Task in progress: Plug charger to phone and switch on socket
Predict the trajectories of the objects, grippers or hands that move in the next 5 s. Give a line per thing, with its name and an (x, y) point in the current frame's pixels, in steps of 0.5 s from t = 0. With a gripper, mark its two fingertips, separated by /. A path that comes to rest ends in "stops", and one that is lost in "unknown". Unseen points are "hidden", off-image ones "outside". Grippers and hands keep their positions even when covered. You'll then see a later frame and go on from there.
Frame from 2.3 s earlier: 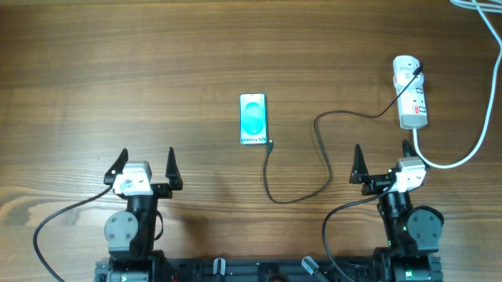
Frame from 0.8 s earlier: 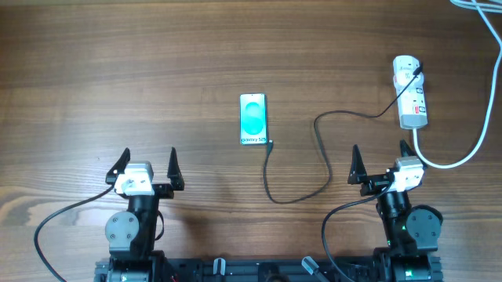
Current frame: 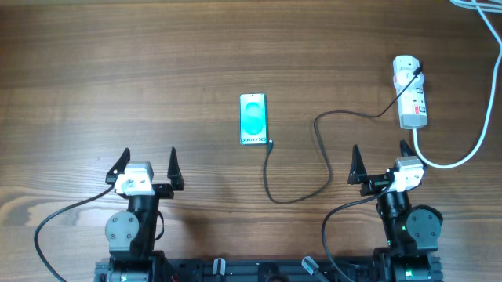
robot's left gripper: (130, 150)/(173, 150) (147, 146)/(188, 154) (169, 145)/(209, 178) (168, 117)/(203, 131) (206, 119)/(235, 113) (226, 127)/(266, 120) (227, 120)/(265, 114) (237, 117)/(273, 115) (238, 120)/(272, 118) stops

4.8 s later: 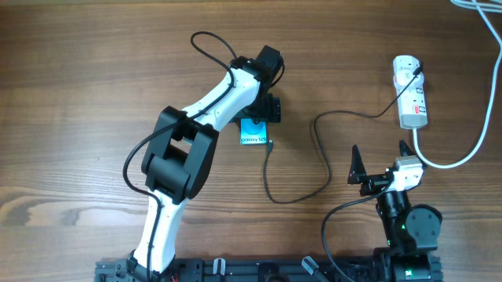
phone with turquoise screen: (253, 119) (253, 120) (253, 122) (260, 123) (286, 108) (267, 83) (264, 80) stops
robot's left gripper: (237, 120)/(271, 121) (239, 121)/(270, 121) (242, 121)/(267, 121) (247, 124)/(271, 123) (284, 115)/(299, 98) (264, 92)/(269, 67) (262, 90)/(267, 65) stops
robot's right gripper: (355, 146)/(398, 141) (355, 146)/(398, 141) (355, 146)/(398, 141) (355, 146)/(398, 141) (355, 146)/(398, 141) (355, 146)/(398, 141) (358, 155)/(356, 144) (336, 126)/(363, 130) (356, 121)/(398, 129) (293, 130)/(333, 128) (360, 73)/(406, 96)

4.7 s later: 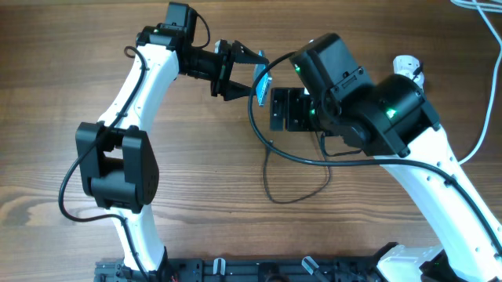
robot's left gripper: (259, 90)/(267, 64) (259, 89)/(267, 64) (263, 87)/(268, 60) (263, 87)/(268, 60) (263, 87)/(268, 59) (262, 87)/(268, 60) (262, 87)/(268, 60) (263, 87)/(268, 59) (263, 88)/(268, 59) (261, 93)/(268, 50) (262, 84)/(266, 61)
robot's right gripper: (274, 107)/(320, 107) (371, 74)/(418, 96) (367, 75)/(413, 97) (347, 79)/(393, 97) (320, 87)/(365, 94) (244, 101)/(290, 99) (255, 81)/(280, 85) (257, 78)/(277, 80) (260, 78)/(268, 79) (264, 79)/(266, 80) (271, 77)/(271, 78)

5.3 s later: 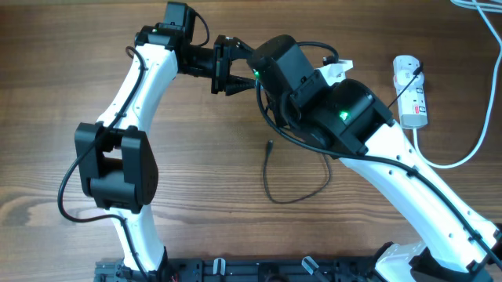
phone with turquoise screen: hidden (262, 74) hidden hidden hidden hidden hidden (254, 74) hidden (247, 87) (235, 92)
robot's left gripper: (263, 82)/(266, 57) (263, 82)/(266, 57) (267, 82)/(269, 60) (267, 81)/(269, 61) (267, 81)/(269, 61) (267, 79)/(269, 63) (268, 75)/(268, 68) (266, 70)/(266, 69) (267, 73)/(268, 73) (253, 85)/(253, 84) (236, 91)/(237, 91)
robot's right gripper: (276, 76)/(276, 78) (271, 76)/(271, 78) (271, 76)/(271, 78) (266, 76)/(267, 78) (266, 76)/(266, 77) (265, 76)/(266, 77) (265, 74)/(265, 76) (263, 72)/(263, 77) (261, 51)/(275, 94) (301, 98)/(348, 109) (276, 123)/(319, 124)

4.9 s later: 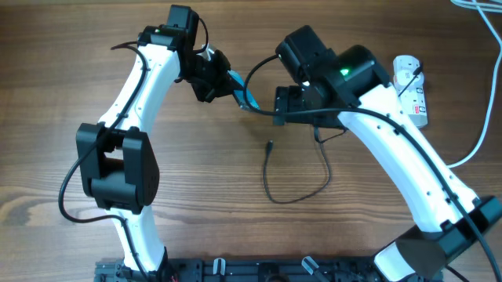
phone with turquoise screen: (242, 89) (206, 105) (201, 110) (201, 111) (201, 111) (201, 112) (201, 112) (242, 77) (249, 69) (249, 68) (253, 69)
robot's left gripper: (241, 90)/(241, 90) (204, 102)/(205, 102) (197, 106)/(197, 106) (196, 106)/(197, 106) (196, 106)/(197, 106) (196, 107)/(197, 107) (196, 107)/(197, 107) (245, 79)/(245, 79) (252, 69)/(252, 69) (250, 68)/(250, 68) (254, 69)/(255, 69)
robot's right gripper: (283, 114)/(328, 117) (267, 139)/(300, 140) (261, 148)/(288, 150) (268, 152)/(279, 154) (264, 153)/(275, 155) (266, 154)/(272, 155) (268, 155)/(269, 155) (270, 159)/(271, 159) (263, 161)/(263, 160) (269, 159)/(269, 159) (258, 157)/(259, 157)

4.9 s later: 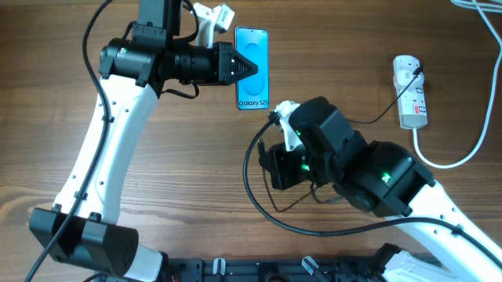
black charging cable: (321, 150) (318, 146) (319, 141) (319, 138) stops
robot's right gripper: (262, 160)/(262, 160) (256, 152)/(257, 152) (261, 135)/(261, 135) (258, 135)/(258, 135) (255, 137)/(256, 137) (256, 137)/(256, 136) (257, 134)/(257, 134) stops

